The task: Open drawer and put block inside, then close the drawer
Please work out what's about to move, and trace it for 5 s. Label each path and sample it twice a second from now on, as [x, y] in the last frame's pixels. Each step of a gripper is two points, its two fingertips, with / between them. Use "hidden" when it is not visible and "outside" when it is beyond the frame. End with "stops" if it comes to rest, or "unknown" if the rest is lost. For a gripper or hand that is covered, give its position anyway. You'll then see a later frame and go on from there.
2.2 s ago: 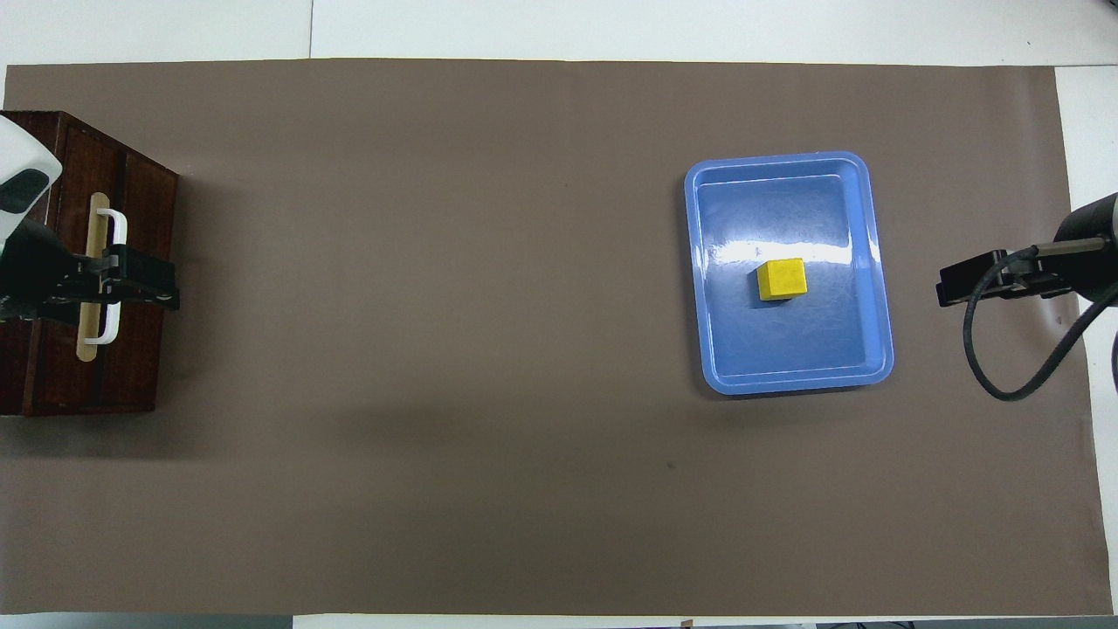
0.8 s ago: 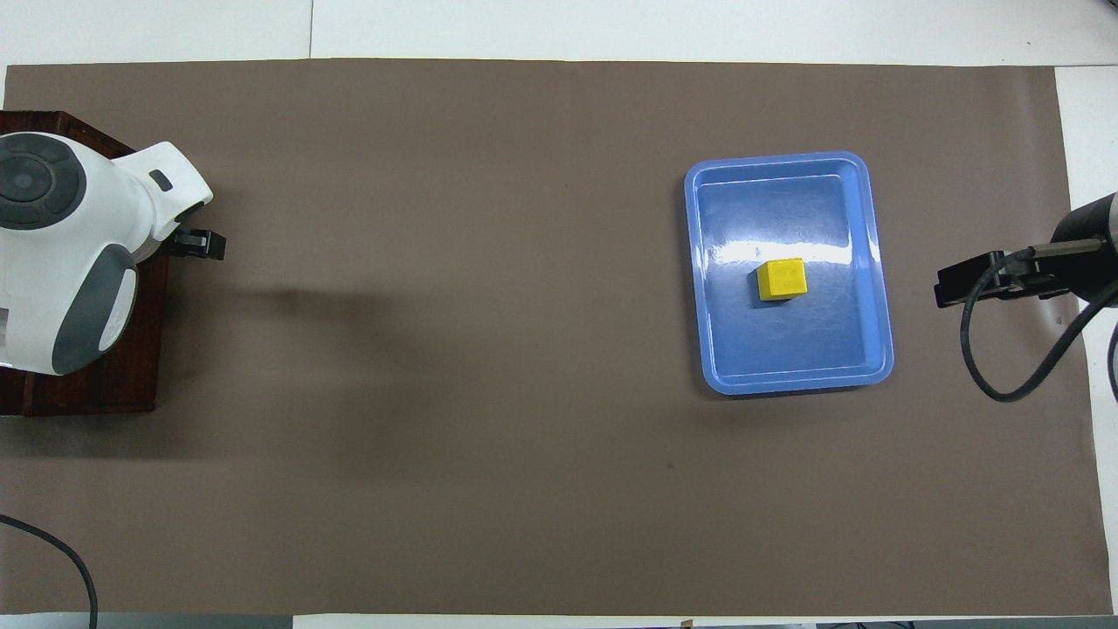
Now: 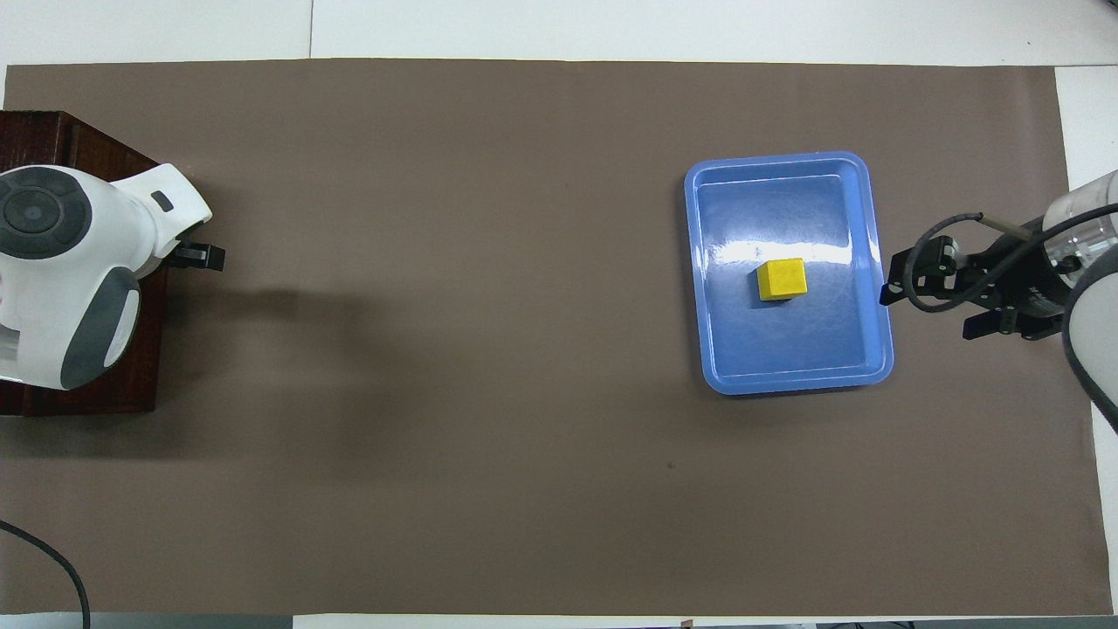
yellow block: [783, 278] [783, 278] [783, 278] [783, 278] [783, 278] [782, 278] [773, 270] [716, 246] [599, 244] [517, 260] [506, 262]
wooden drawer with white handle: [80, 274] [113, 273] [133, 273] stops
robot's left gripper: [202, 254]/[124, 242] [314, 261]/[240, 256] [311, 258]/[233, 262] [342, 236]/[275, 287] [357, 221]/[340, 300] [395, 221]/[396, 294] [392, 223]/[394, 295] [392, 225]/[394, 297] [392, 224]/[396, 296] [460, 243]/[471, 313] [473, 225]/[487, 294]
robot's right gripper: [962, 328]/[885, 295] [876, 326]/[833, 267] [838, 326]/[812, 263] [812, 300]/[797, 237] [796, 303]/[782, 243] [795, 303]/[782, 246] [782, 294]/[773, 260] [735, 256]/[724, 218] [595, 261]/[589, 220] [517, 284]/[515, 243] [513, 285]/[510, 244]

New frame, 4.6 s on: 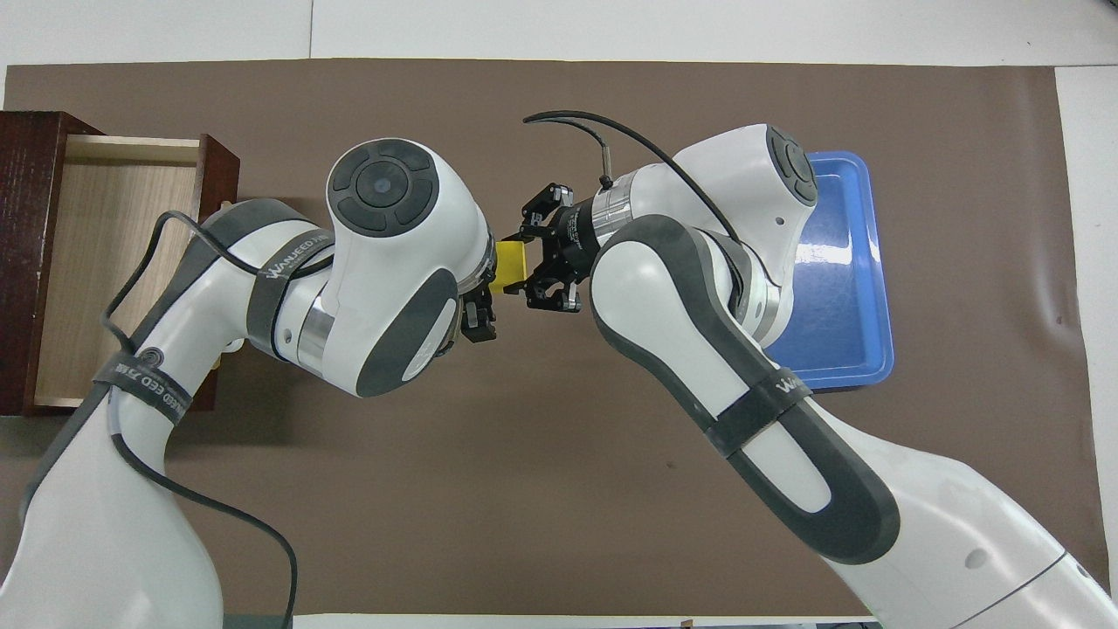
yellow block: [505, 264] [507, 262] [506, 263] [505, 265] [484, 263] [277, 235] [139, 248] [127, 276] [142, 290] [145, 297] hidden
wooden drawer with white handle: [133, 273] [133, 273] [133, 273] [133, 273] [133, 273] [133, 273] [133, 273] [133, 273] [133, 273] [131, 273] [98, 275]
robot's left gripper: [473, 243]/[485, 312] [474, 224]/[488, 293] [485, 237]/[496, 292] [488, 245]/[495, 286] [477, 247]/[481, 288] [282, 213]/[279, 258] [67, 220]/[62, 267] [131, 258]/[127, 300] [164, 224]/[153, 297] [228, 240]/[215, 310] [130, 236]/[110, 307]
robot's right gripper: [511, 286]/[509, 245] [513, 285]/[511, 244] [514, 284]/[512, 243] [515, 284]/[513, 243] [524, 294]/[521, 223] [551, 284]/[545, 213] [732, 283]/[685, 222] [871, 262]/[793, 246] [996, 264]/[902, 269] [1023, 281]/[927, 288] [1016, 286]/[923, 292]

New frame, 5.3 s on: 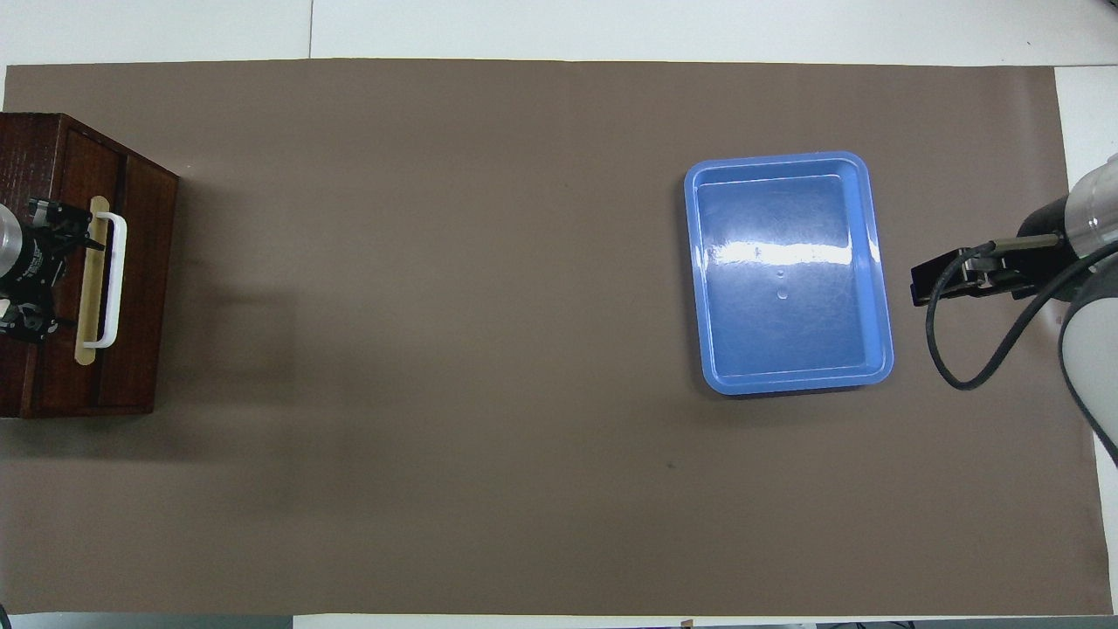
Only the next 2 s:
robot's left gripper: [89, 243]/[62, 313] [113, 241]/[58, 304] [182, 295]/[95, 325] [181, 291]/[94, 312] [156, 286]/[65, 302]

